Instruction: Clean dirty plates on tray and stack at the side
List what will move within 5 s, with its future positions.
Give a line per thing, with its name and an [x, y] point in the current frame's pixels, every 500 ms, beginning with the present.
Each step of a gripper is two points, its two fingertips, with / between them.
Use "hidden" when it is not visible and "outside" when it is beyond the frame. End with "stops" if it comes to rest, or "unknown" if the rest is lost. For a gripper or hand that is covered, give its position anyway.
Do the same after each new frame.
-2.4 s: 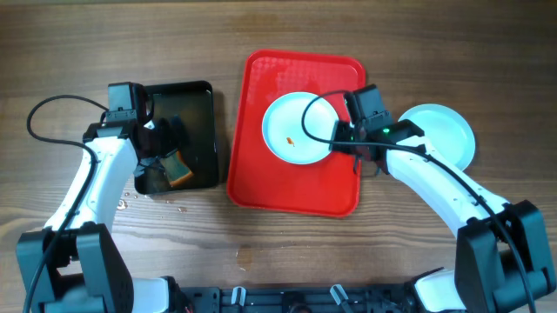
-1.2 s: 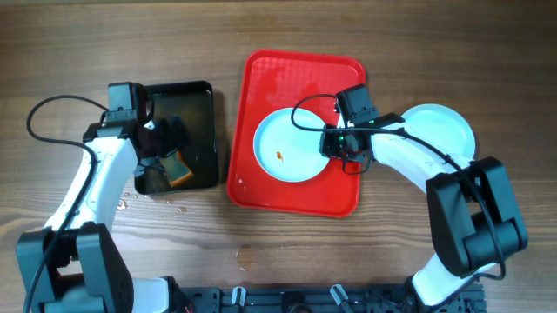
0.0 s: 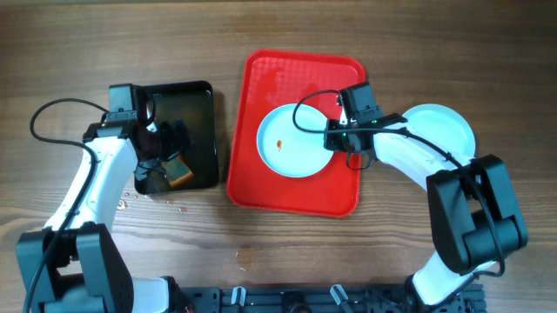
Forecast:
light blue plate: [295, 140] [296, 141] [296, 141] [296, 141] [296, 141] [296, 141] [296, 142] [295, 142] [292, 146] [297, 150] [303, 155]
green and orange sponge: [177, 169] [177, 169] [182, 177] [182, 155] [194, 165] [241, 133] [297, 150] [282, 152] [269, 157] [226, 155] [183, 153]
robot's left gripper: [150, 161]/[186, 140] [157, 157]/[170, 148] [174, 165]/[174, 165] [175, 144]/[175, 144] [177, 162]/[177, 162] [251, 112]/[251, 112] [299, 136]/[299, 136] [278, 133]/[278, 133] [255, 139]/[255, 139] [224, 117]/[224, 117] [163, 130]/[163, 130]
robot's right gripper: [329, 138]/[333, 139] [331, 137]/[332, 137] [331, 138]/[333, 138] [331, 139]/[333, 139] [330, 140]/[333, 139] [331, 139]/[332, 139] [331, 139]/[332, 139] [332, 141]/[332, 141] [328, 144]/[328, 144] [329, 146]/[330, 146] [339, 151]/[339, 151]

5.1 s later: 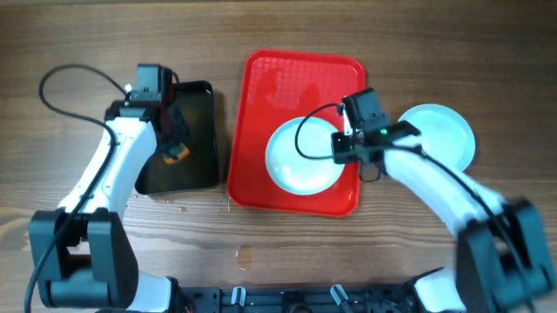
light blue plate: [305, 156] [308, 150] [312, 144] [316, 139] [317, 138] [320, 137] [320, 136] [320, 139] [349, 136] [421, 132] [433, 138]
green and orange sponge: [175, 152] [177, 160] [178, 168] [179, 172] stops
robot's left gripper: [163, 138]/[164, 138] [147, 158]/[186, 143] stops
robot's right gripper: [344, 144]/[344, 144] [354, 124]/[354, 124] [344, 121]/[344, 121] [334, 124]/[334, 123] [334, 123]/[334, 123] [336, 122]/[336, 122] [336, 122]/[336, 122] [336, 123]/[337, 123] [382, 132]/[382, 132] [470, 144]/[470, 144] [448, 142]/[459, 154]

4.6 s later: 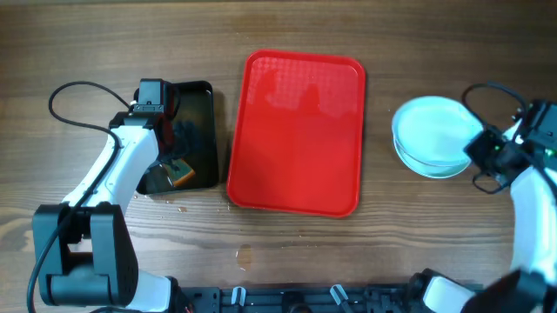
robot's left gripper: [148, 158]/[187, 143] [148, 158]/[187, 143] [148, 158]/[187, 143] [148, 158]/[187, 143] [148, 158]/[187, 142] [148, 158]/[187, 142] [148, 158]/[187, 142] [148, 158]/[187, 142] [153, 142]/[195, 128] [102, 130]/[154, 110] [107, 162]/[155, 153]
robot's right gripper: [476, 150]/[477, 150] [441, 138]/[451, 147] [394, 172]/[428, 171] [372, 202]/[413, 169] [361, 210]/[399, 173] [382, 170]/[431, 151] [392, 162]/[438, 155] stops

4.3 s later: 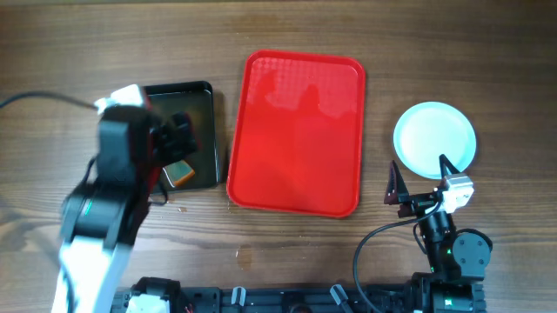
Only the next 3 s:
green and orange sponge: [178, 171] [176, 168] [174, 164] stops
robot's left gripper: [133, 133]/[182, 117] [94, 150]/[146, 137] [125, 165]/[167, 156] [139, 171]/[178, 161] stops

